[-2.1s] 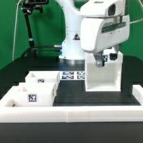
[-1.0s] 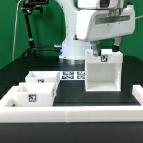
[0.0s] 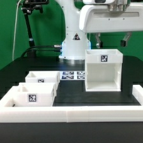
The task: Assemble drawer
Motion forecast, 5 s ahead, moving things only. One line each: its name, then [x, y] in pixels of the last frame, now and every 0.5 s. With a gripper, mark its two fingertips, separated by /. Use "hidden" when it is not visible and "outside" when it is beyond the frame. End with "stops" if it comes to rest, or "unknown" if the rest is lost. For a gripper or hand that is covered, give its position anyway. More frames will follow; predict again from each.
white drawer housing: [104, 70] [104, 70] [104, 70] [103, 70] [100, 71] [100, 72] [102, 78] [103, 81] [103, 84] [103, 85] [103, 83]
gripper: [102, 47]/[121, 46] [106, 51]/[126, 50] [107, 55]/[127, 54] [110, 55]/[123, 54] [116, 55]/[117, 55] [116, 55]/[117, 55] [120, 60]/[121, 60] [122, 62]/[123, 61] [123, 64]/[124, 64] [123, 65]/[125, 65] [124, 65]/[126, 65]

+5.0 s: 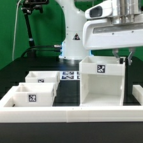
white drawer housing: [103, 83] [108, 82] [114, 81] [123, 81] [124, 82] [127, 86] stops
gripper: [124, 65]/[126, 65] [119, 65]/[120, 65] [122, 64]/[123, 64] [121, 65]/[122, 65] [122, 66]/[123, 66] [126, 71]/[127, 72] [127, 72]/[127, 72] [123, 70]/[133, 75] [118, 61]/[133, 62] [94, 50]/[115, 47] [89, 53]/[112, 49]

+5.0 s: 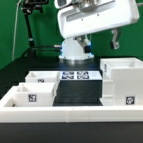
gripper: [89, 53]/[112, 49] [63, 61]/[88, 58] [57, 63]/[82, 60] [56, 67]/[79, 66] [46, 81]/[69, 81] [46, 81]/[69, 81] [43, 89]/[66, 89] [40, 94]/[62, 95] [44, 95]/[61, 95] [52, 95]/[53, 95] [52, 95]/[53, 95]

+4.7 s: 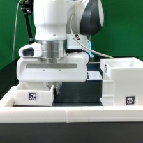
white drawer with knob: [35, 93] [35, 93] [41, 89] [49, 92] [55, 94] [60, 95] [65, 95] [71, 96] [76, 97] [80, 97] [84, 97]
gripper: [52, 95]/[53, 95] [52, 94]/[54, 94] [57, 90]/[59, 90] [59, 90]/[60, 90] [58, 92]/[59, 91] [59, 91]/[59, 91] [57, 92]/[57, 91] [68, 92]/[68, 92] [66, 93]/[66, 93] [70, 94]/[70, 93] [72, 95]/[72, 94]

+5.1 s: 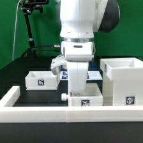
white drawer with knob: [84, 97] [88, 98] [89, 98] [91, 98] [93, 98] [95, 99] [99, 99] [103, 99] stops
gripper: [74, 95]/[74, 95] [79, 96]/[78, 96] [80, 97]/[80, 96] [83, 96]/[83, 96] [84, 97]/[84, 96] [85, 97]/[85, 96] [87, 96]/[87, 96] [90, 97]/[90, 96] [92, 93]/[89, 86] [81, 86]/[79, 78] [71, 87]/[69, 79]

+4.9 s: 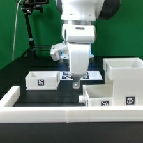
white drawer with knob: [102, 99] [102, 99] [104, 99] [114, 98] [122, 98] stops
gripper: [75, 86]/[74, 79] [61, 96]/[60, 87] [76, 100]/[75, 90] [89, 99]/[89, 89] [95, 98]/[96, 88] [76, 89]/[80, 81] [69, 84]/[75, 76] [69, 85]/[75, 77] [55, 78]/[70, 72] [50, 75]/[69, 71] [50, 73]/[71, 71]

